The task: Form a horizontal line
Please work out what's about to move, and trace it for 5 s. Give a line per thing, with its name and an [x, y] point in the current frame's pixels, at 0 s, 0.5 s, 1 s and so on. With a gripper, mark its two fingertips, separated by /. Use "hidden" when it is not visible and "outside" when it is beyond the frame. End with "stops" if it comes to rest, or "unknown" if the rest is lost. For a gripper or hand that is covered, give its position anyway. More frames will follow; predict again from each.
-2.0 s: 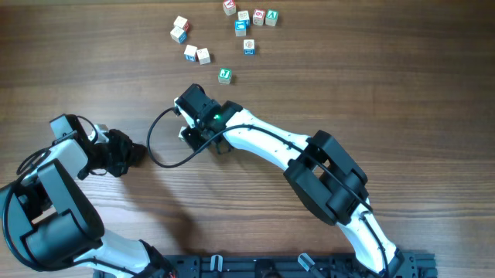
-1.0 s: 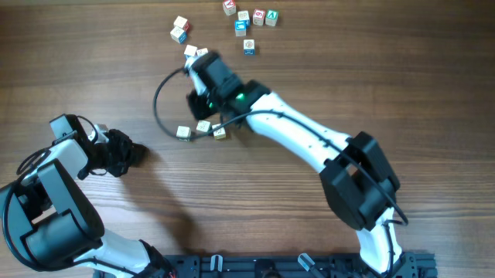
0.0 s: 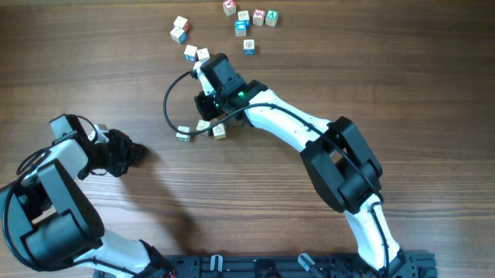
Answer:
left gripper: [145, 151]/[145, 154] [145, 151]/[145, 154] [145, 151]/[145, 154] [145, 151]/[145, 154] [149, 148]/[149, 151] [155, 142]/[155, 146] stops
right gripper: [203, 110]/[202, 107] [198, 125]/[197, 122] [199, 126]/[198, 123] [201, 127]/[199, 124] [215, 116]/[214, 113] [235, 106]/[234, 103] [237, 125]/[237, 122] [228, 130]/[228, 127] [224, 133]/[224, 130] [222, 132]/[222, 129] [221, 129]/[221, 126]

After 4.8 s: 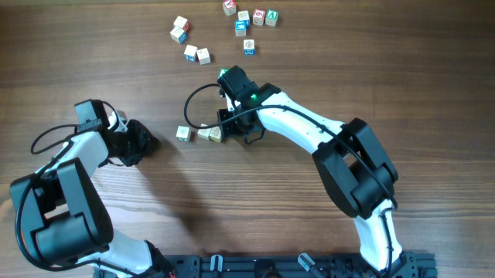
white letter block: [204, 132] [203, 133] [201, 133] [199, 133] [199, 133] [198, 133] [198, 133] [198, 133] [195, 133] stops
white letter block with yellow side: [216, 134] [214, 134] [213, 134] [211, 134] [211, 134] [210, 134] [210, 134] [210, 134] [206, 134] stops
left gripper: [158, 141]/[158, 144] [158, 141]/[158, 144] [158, 141]/[158, 144] [158, 141]/[158, 144] [158, 141]/[158, 144] [158, 141]/[158, 144] [158, 141]/[158, 144] [158, 141]/[158, 144] [158, 141]/[158, 144] [158, 141]/[158, 144] [151, 119]/[151, 122]
right gripper: [221, 130]/[221, 127] [220, 127]/[220, 124] [218, 129]/[218, 126] [217, 130]/[217, 127] [217, 129]/[217, 126] [217, 128]/[217, 125] [216, 128]/[216, 125] [216, 131]/[216, 128] [213, 133]/[213, 130] [212, 134]/[212, 130] [239, 118]/[239, 114]

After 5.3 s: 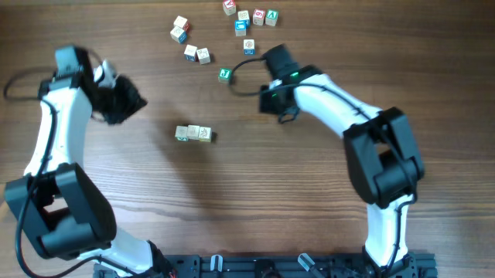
left gripper: [146, 101]/[145, 104] [181, 86]/[180, 88] [189, 99]/[187, 100] [195, 109]/[191, 109] [193, 117]/[190, 117] [192, 124]/[189, 124] stops
right gripper: [261, 104]/[261, 101] [282, 97]/[283, 94] stops

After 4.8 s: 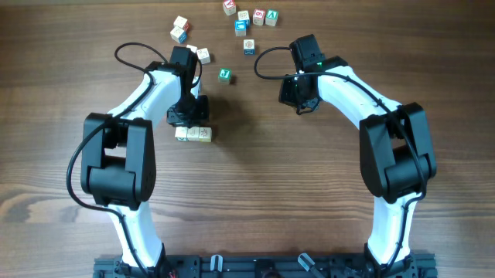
left gripper: [191, 126]/[188, 126] [191, 125]/[188, 125] [194, 117]/[191, 117] [201, 120]/[198, 120] [208, 123]/[206, 124] [216, 128]/[213, 130] [211, 139]/[209, 140] [199, 148]/[196, 148] [198, 143]/[195, 143] stops

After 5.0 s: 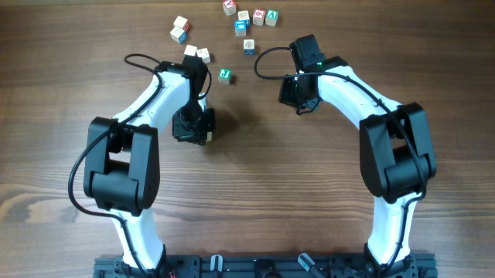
left gripper: [198, 141]/[195, 141] [198, 147]/[195, 147] [219, 132]/[217, 134] [215, 131]/[213, 133] [214, 130]/[211, 132] [212, 129]/[210, 131] [217, 117]/[214, 119] [172, 112]/[170, 114] [145, 110]/[143, 112] [134, 110]/[131, 113] [123, 115]/[121, 117]
right gripper: [281, 97]/[282, 94] [281, 97]/[282, 94] [281, 97]/[282, 94] [281, 97]/[282, 94] [281, 97]/[282, 94] [281, 97]/[282, 94] [281, 97]/[282, 94] [259, 111]/[259, 108] [236, 123]/[236, 120] [213, 133]/[213, 130] [214, 131]/[214, 128]

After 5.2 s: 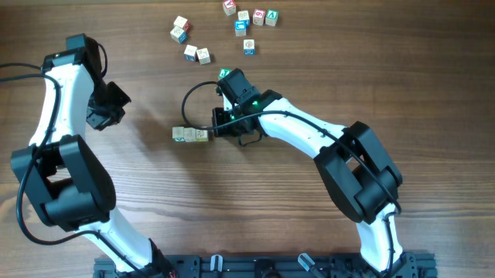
right gripper: [214, 130]/[214, 127] [212, 132]/[212, 129] [210, 135]/[210, 132] stops

